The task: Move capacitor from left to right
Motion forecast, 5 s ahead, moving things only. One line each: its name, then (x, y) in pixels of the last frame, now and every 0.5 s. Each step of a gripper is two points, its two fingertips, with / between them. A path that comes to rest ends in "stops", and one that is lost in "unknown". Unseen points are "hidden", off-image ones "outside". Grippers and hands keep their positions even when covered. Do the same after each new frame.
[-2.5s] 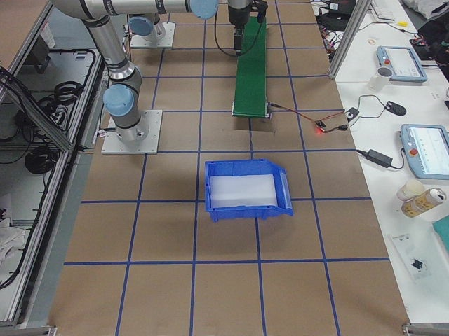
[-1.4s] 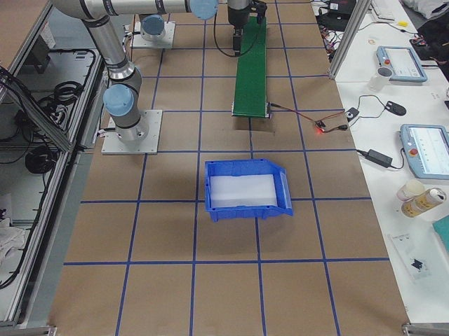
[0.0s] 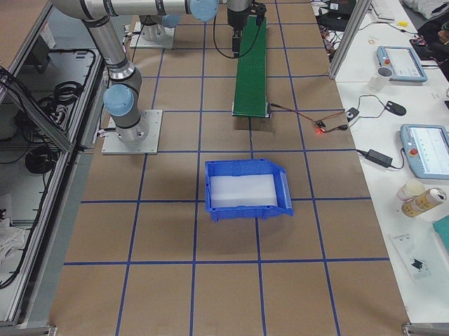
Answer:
robot's left gripper: outside outside outside outside outside outside/(221, 0) outside outside outside outside (248, 7)/(249, 10)

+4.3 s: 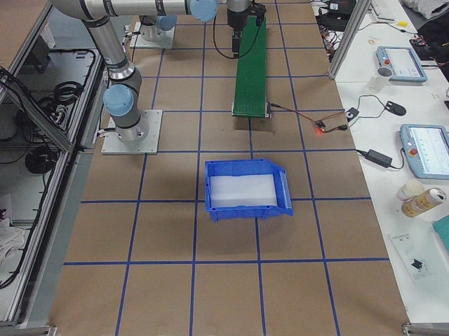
robot's left gripper: outside outside/(245, 2) (253, 14)/(253, 16) (261, 20)/(261, 22) (262, 22)/(262, 25) (258, 26)/(257, 28) (257, 25)/(256, 28) (256, 14)/(256, 21) outside/(246, 5) outside outside
robot's right gripper: (239, 44)/(237, 58) (239, 44)/(237, 58) (239, 44)/(237, 58) (239, 44)/(237, 58) (239, 44)/(237, 58) (239, 44)/(237, 58) (239, 44)/(237, 58) (239, 44)/(237, 58) (239, 45)/(237, 59) (245, 61)/(243, 74) (254, 78)/(252, 92)

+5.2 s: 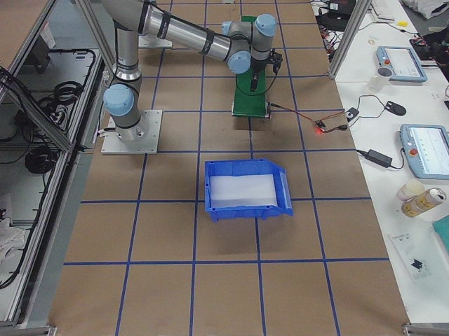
robot's right gripper: (255, 77)/(252, 91) (253, 75)/(253, 91) (253, 79)/(253, 94) (254, 81)/(253, 96) (253, 81)/(253, 96) (255, 80)/(255, 95) (256, 78)/(256, 93) (257, 77)/(257, 92) (258, 84)/(258, 98) (255, 92)/(256, 100) (259, 94)/(259, 100)

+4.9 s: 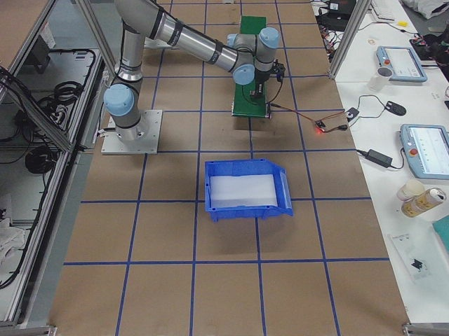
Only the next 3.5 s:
small dark cylindrical capacitor: (257, 94) (266, 112) (266, 138) (263, 166) (261, 185) stops
robot's right gripper: (257, 94)/(257, 99) (266, 108)/(267, 113) (265, 146)/(269, 152) (261, 175)/(265, 182) (258, 182)/(263, 190) (257, 135)/(265, 153) (251, 69)/(255, 84) (239, 42)/(241, 55)

